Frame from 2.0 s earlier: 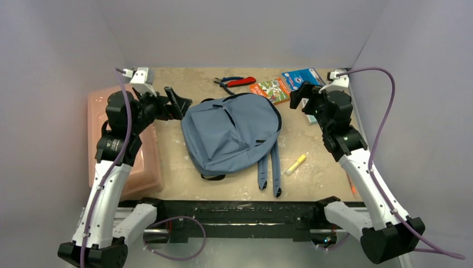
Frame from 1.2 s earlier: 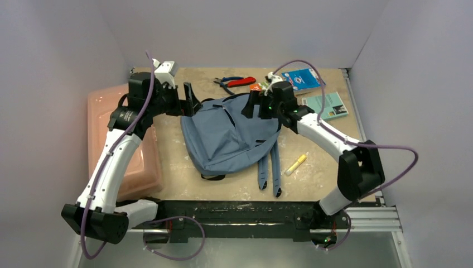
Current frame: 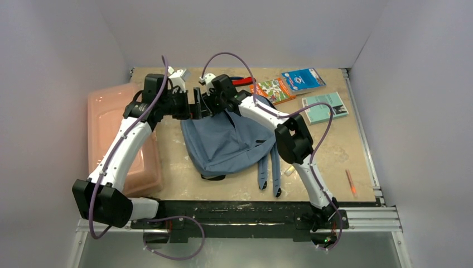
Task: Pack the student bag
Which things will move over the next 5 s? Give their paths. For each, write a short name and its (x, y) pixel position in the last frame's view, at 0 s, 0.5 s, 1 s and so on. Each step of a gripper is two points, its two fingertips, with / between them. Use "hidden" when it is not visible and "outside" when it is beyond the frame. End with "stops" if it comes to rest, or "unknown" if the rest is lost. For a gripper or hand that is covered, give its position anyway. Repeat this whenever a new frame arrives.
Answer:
blue-grey backpack: (231, 135) (231, 135) (232, 137) (231, 138) (231, 143) (231, 144) (231, 145) (231, 147) stops
robot's left gripper: (194, 114)/(212, 114) (201, 117)/(217, 116) (213, 135)/(223, 131) (212, 135)/(215, 133) (213, 136)/(216, 134) (213, 138)/(215, 137) (214, 138)/(214, 138) (213, 139)/(213, 139) (210, 136)/(215, 133) (213, 135)/(223, 131) (222, 143)/(232, 140)
robot's right gripper: (208, 111)/(215, 106) (213, 112)/(219, 109) (216, 106)/(217, 105) (220, 110)/(220, 110) (227, 124)/(227, 124) (229, 130)/(229, 130) (230, 142)/(230, 142) (241, 169)/(241, 169) (233, 151)/(241, 148) (237, 140)/(237, 140) (238, 142)/(238, 142)

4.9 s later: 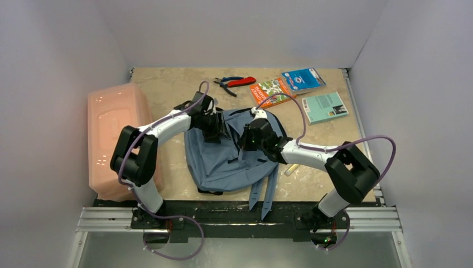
blue-grey backpack: (232, 150) (230, 151) (228, 150) (228, 149) (228, 149) (228, 149) (229, 147) (230, 142) (227, 142) (223, 141) (225, 145)
robot's left gripper: (221, 142)/(230, 138) (223, 141)/(233, 137) (218, 144)/(227, 141) (217, 129)/(218, 129) (212, 123)/(221, 121) (190, 111)/(209, 110) (191, 112)/(210, 111) (195, 115)/(214, 115) (198, 117)/(217, 116) (214, 127)/(226, 126) (219, 133)/(227, 133)
robot's right gripper: (238, 142)/(239, 142) (234, 141)/(234, 141) (233, 140)/(234, 140) (234, 139)/(235, 139) (224, 131)/(234, 129) (214, 138)/(224, 137) (215, 136)/(232, 137) (216, 126)/(231, 125) (221, 120)/(221, 120) (215, 116)/(216, 116) (217, 118)/(217, 118)

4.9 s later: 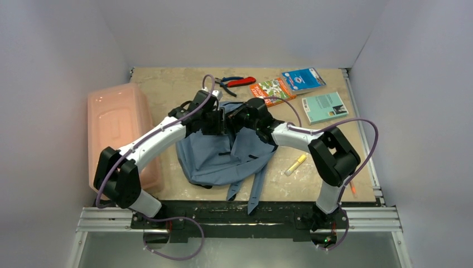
yellow highlighter: (296, 164) (296, 164) (296, 164) (296, 164) (296, 164) (298, 164) (301, 163) (273, 154) (243, 146) hidden hidden
robot's right gripper: (217, 118)/(217, 118) (221, 118)/(221, 118) (227, 109)/(234, 116) (272, 128)/(289, 136) (293, 157)/(309, 170) (293, 161)/(302, 170) (300, 162)/(304, 165) (256, 126)/(258, 126) (228, 139)/(230, 139) (228, 142)/(230, 145) (222, 130)/(224, 132)

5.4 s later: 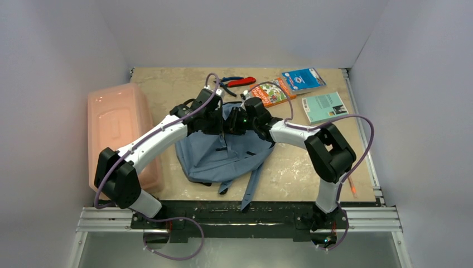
blue-grey backpack: (224, 144) (224, 145) (225, 145) (225, 145) (225, 145) (226, 146) (227, 147) (229, 147) (230, 148) (232, 150) (234, 151)
robot's left gripper: (222, 132)/(222, 132) (221, 134)/(221, 134) (220, 133)/(221, 133) (220, 133)/(221, 133) (222, 134)/(222, 134) (223, 135)/(223, 135) (223, 135)/(224, 135) (224, 136)/(225, 136) (228, 137)/(228, 137) (230, 138)/(231, 138) (231, 140)/(232, 140)
robot's right gripper: (219, 130)/(222, 131) (220, 127)/(229, 130) (250, 120)/(263, 120) (328, 136)/(342, 153) (349, 155)/(354, 176) (352, 163)/(355, 184) (347, 160)/(351, 180) (343, 149)/(348, 171) (337, 154)/(336, 176) (341, 158)/(337, 179) (344, 164)/(336, 184)

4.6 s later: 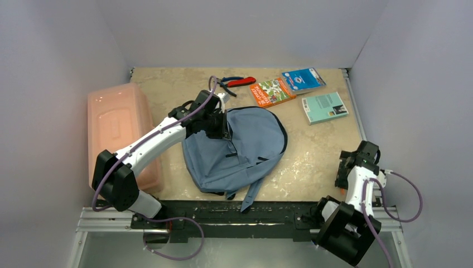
robot's right gripper: (342, 160)/(337, 181) (346, 165)/(337, 184) (350, 168)/(340, 181) (350, 164)/(342, 175) (349, 157)/(343, 174) (357, 147)/(360, 169) (340, 114)/(363, 119) (344, 171)/(367, 167) (339, 176)/(359, 171) stops

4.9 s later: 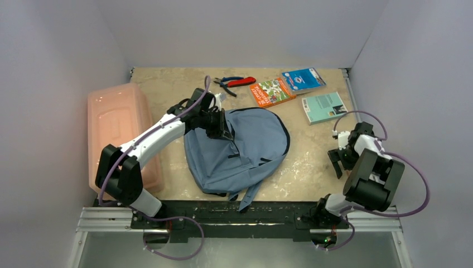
orange pen: (351, 182) (351, 182) (351, 182) (351, 182) hidden hidden hidden (312, 124) (274, 122) (238, 128) hidden
robot's left gripper: (232, 138)/(233, 138) (233, 138)/(233, 138) (233, 139)/(234, 139) (232, 139)/(233, 139) (231, 138)/(232, 138) (230, 137)/(231, 137) (230, 135)/(230, 135) (230, 135)/(230, 135) (226, 134)/(226, 134) stops
robot's right gripper: (338, 177)/(357, 172) (335, 151)/(356, 143) (339, 155)/(361, 147) (343, 180)/(365, 177) (343, 182)/(355, 180) (350, 182)/(356, 181) (352, 181)/(352, 180) (330, 132)/(331, 132) (278, 114)/(278, 114) (234, 126)/(234, 126) (220, 139)/(222, 139)

